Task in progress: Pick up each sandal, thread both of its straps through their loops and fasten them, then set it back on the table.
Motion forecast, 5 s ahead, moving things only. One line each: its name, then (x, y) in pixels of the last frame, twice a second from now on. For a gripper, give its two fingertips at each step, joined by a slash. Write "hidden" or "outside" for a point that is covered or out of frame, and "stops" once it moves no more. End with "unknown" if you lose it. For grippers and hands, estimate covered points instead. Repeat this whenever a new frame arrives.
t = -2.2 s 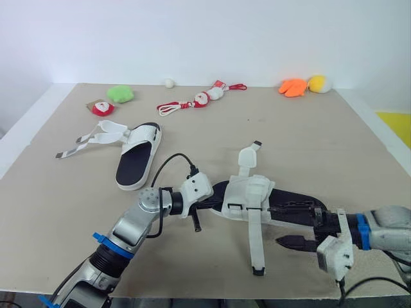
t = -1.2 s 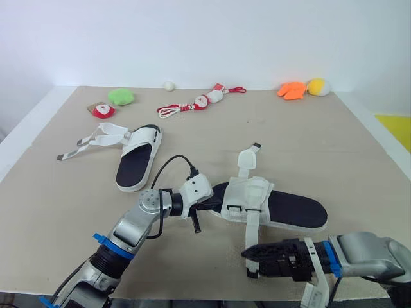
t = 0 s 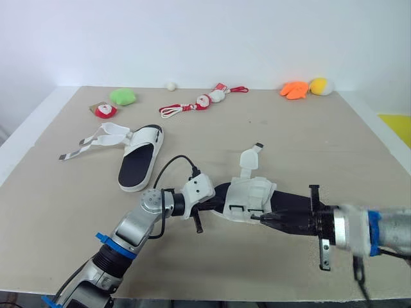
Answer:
right gripper: (259, 217)/(259, 220) (223, 163)/(225, 166) (241, 151)/(242, 154) (263, 157)/(264, 159) (270, 167)/(271, 170) (273, 174)/(274, 176) (268, 163)/(275, 169) (254, 143)/(268, 155) (247, 144)/(256, 152) (237, 140)/(239, 143) (232, 171)/(233, 173)

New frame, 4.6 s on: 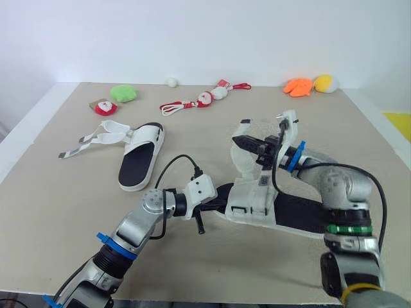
white and black strap sandal: (272, 207) (271, 207) (271, 206) (272, 206) (271, 205) (269, 201) (268, 195) stops
right gripper: (232, 138)/(234, 141) (231, 179)/(233, 181) (235, 197)/(237, 213) (239, 206)/(238, 238) (227, 230)/(221, 245) (215, 214)/(212, 216) (228, 188)/(227, 190) (240, 176)/(239, 178) (243, 184)/(242, 185) (241, 187)/(240, 189) (242, 190)/(241, 192)

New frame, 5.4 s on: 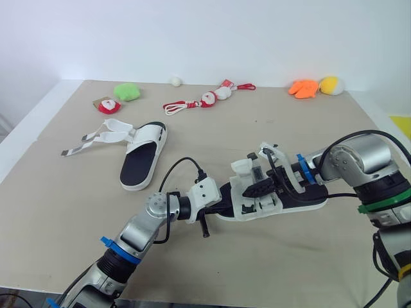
right gripper: (243, 193)/(242, 195) (241, 192)/(240, 193) (239, 190)/(238, 192) (239, 192)/(237, 194) (239, 197)/(238, 199) (240, 202)/(239, 204) (240, 196)/(239, 198) (240, 188)/(239, 190) (236, 179)/(235, 181) (239, 187)/(238, 189) (242, 194)/(241, 196)

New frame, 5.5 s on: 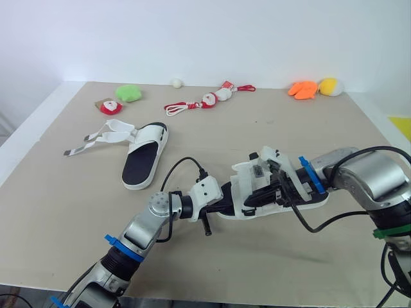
right gripper: (245, 202)/(243, 204) (242, 204)/(241, 206) (238, 200)/(236, 202) (237, 197)/(236, 199) (245, 203)/(244, 208) (256, 208)/(257, 220) (267, 213)/(270, 231) (271, 225)/(273, 243) (263, 247)/(263, 255) (260, 249)/(263, 257) (261, 239)/(268, 252)

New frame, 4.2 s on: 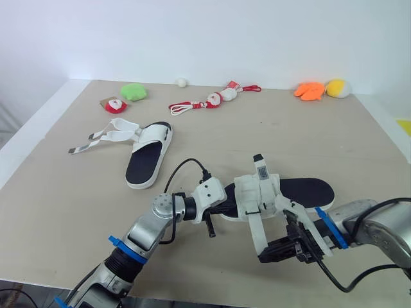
white and black strap sandal: (274, 196) (273, 196) (272, 196) (272, 195) (272, 195) (272, 194) (272, 192) (270, 190) (268, 187) (266, 185) (262, 187)
white and black strap sandal: (145, 151) (145, 152) (145, 153) (145, 153) (145, 153) (144, 152) (143, 151) (143, 151) (142, 152) (140, 152) (135, 153)
left gripper: (236, 205)/(236, 209) (235, 205)/(236, 209) (235, 205)/(236, 209) (235, 206)/(235, 209) (234, 206)/(235, 210) (234, 205)/(234, 209) (234, 204)/(234, 207) (234, 202)/(234, 206) (233, 201)/(234, 205) (233, 201)/(234, 205) (224, 194)/(233, 210)
right gripper: (260, 255)/(259, 259) (260, 245)/(265, 255) (261, 235)/(271, 250) (250, 218)/(257, 230) (238, 200)/(240, 206) (232, 179)/(232, 182) (233, 164)/(233, 167) (235, 163)/(235, 165) (236, 162)/(236, 165) (242, 154)/(236, 163) (259, 161)/(260, 170)

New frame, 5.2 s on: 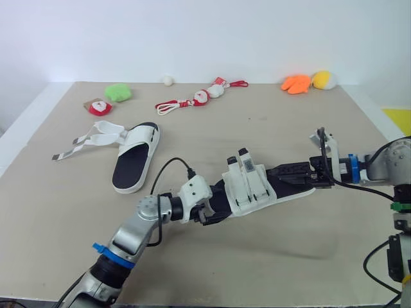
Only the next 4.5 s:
white and black strap sandal: (259, 188) (260, 187) (298, 166) (327, 159) (330, 162) stops
white and black strap sandal: (132, 154) (132, 151) (129, 152) (130, 152) (131, 151) (130, 151) (132, 149) (137, 148) (173, 176) (198, 198)
left gripper: (218, 189)/(232, 212) (200, 174)/(216, 196) (200, 162)/(218, 183) (196, 153)/(215, 173) (170, 144)/(186, 162) (129, 130)/(142, 146) (126, 119)/(141, 133) (138, 125)/(144, 130) (182, 164)/(183, 167) (210, 193)/(211, 196)
right gripper: (266, 171)/(275, 176) (241, 173)/(239, 175) (293, 148)/(290, 150) (336, 133)/(329, 136) (308, 133)/(297, 145) (250, 135)/(237, 158) (233, 129)/(219, 155) (233, 122)/(219, 147) (248, 143)/(241, 168) (260, 164)/(258, 191)

